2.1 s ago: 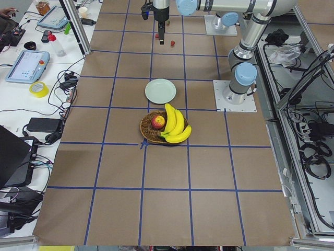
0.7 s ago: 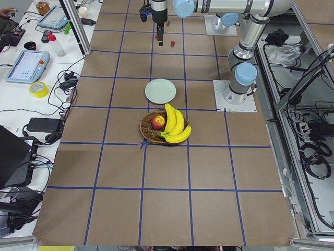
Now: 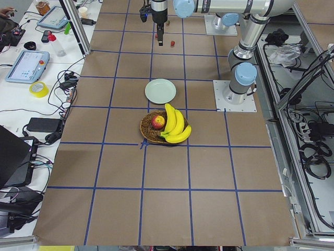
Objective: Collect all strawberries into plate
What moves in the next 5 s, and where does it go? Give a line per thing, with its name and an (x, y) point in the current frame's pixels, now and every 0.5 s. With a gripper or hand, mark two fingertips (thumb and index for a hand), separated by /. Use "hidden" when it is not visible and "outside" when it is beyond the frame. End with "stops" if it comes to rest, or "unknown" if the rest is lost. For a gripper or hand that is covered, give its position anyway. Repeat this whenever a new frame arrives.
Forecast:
red strawberry: (173, 43) (173, 43) (173, 43) (172, 44) (170, 46) (168, 47) (167, 52) (166, 57) (164, 63) stops
robot's right gripper: (154, 1)/outside (162, 29)/(164, 22) (168, 43)/(170, 35) (172, 46)/(174, 39) (172, 45)/(173, 42) (168, 46)/(169, 44) (166, 57)/(166, 55) (165, 60)/(165, 56) (157, 48)/(159, 42) (154, 33)/(156, 26) (158, 37)/(159, 30)

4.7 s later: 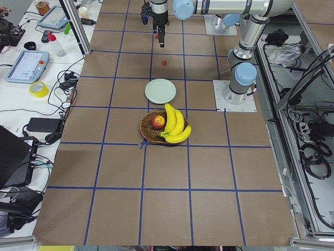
red strawberry: (157, 36) (157, 36) (157, 36) (158, 42) (160, 47) (162, 52) (164, 57) stops
robot's right gripper: (156, 34)/(157, 27) (159, 38)/(159, 32) (158, 38)/(159, 35) (158, 42)/(159, 40) (165, 54)/(165, 53) (166, 58)/(166, 55) (161, 47)/(161, 41) (160, 28)/(161, 21) (164, 24)/(166, 17) (168, 27)/(169, 21) (168, 24)/(168, 21)

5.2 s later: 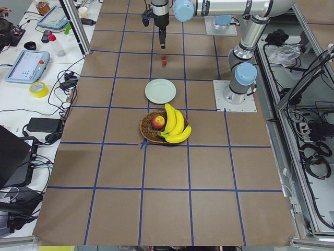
robot's right gripper: (166, 22)/(166, 20) (157, 28)/(158, 26) (155, 51)/(156, 49) (159, 61)/(159, 59) (159, 53)/(159, 47) (155, 16)/(156, 10) outside outside outside outside outside

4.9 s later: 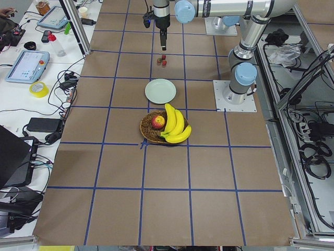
robot's left gripper: (164, 51)/(165, 41) (164, 51)/(165, 41) (164, 51)/(165, 41) (164, 52)/(164, 42) (161, 54)/(160, 43) (163, 60)/(161, 49) (164, 62)/(162, 52) (163, 65)/(162, 55) (166, 69)/(167, 60) (164, 67)/(165, 60) (164, 67)/(165, 61)

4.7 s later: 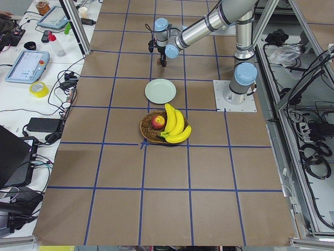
red strawberry: (164, 63) (164, 63) (164, 63) hidden hidden hidden (161, 94) stops
human hand: (9, 18)/(14, 15) outside outside outside (23, 12)/(36, 7) (27, 12)/(37, 7) (31, 11)/(39, 7) (32, 11)/(40, 7) (32, 12)/(39, 8) (28, 12)/(36, 9) outside
robot's left gripper: (164, 67)/(164, 60) (164, 66)/(165, 62) (162, 65)/(163, 61) (155, 64)/(156, 60) (156, 80)/(156, 76) (161, 89)/(161, 85) (158, 88)/(159, 78) (158, 70)/(153, 61) (156, 64)/(149, 56) (159, 64)/(152, 56) (161, 65)/(155, 59)

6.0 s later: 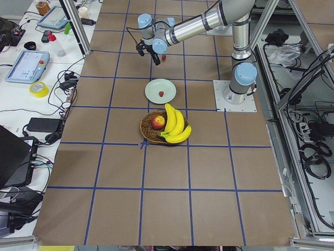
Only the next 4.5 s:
robot's left gripper: (157, 65)/(155, 62) (159, 76)/(158, 73) (160, 85)/(159, 82) (161, 83)/(160, 75) (162, 65)/(158, 55) (163, 58)/(155, 50) (164, 60)/(156, 53) (167, 61)/(160, 55) (160, 56)/(158, 54) (156, 58)/(154, 56)

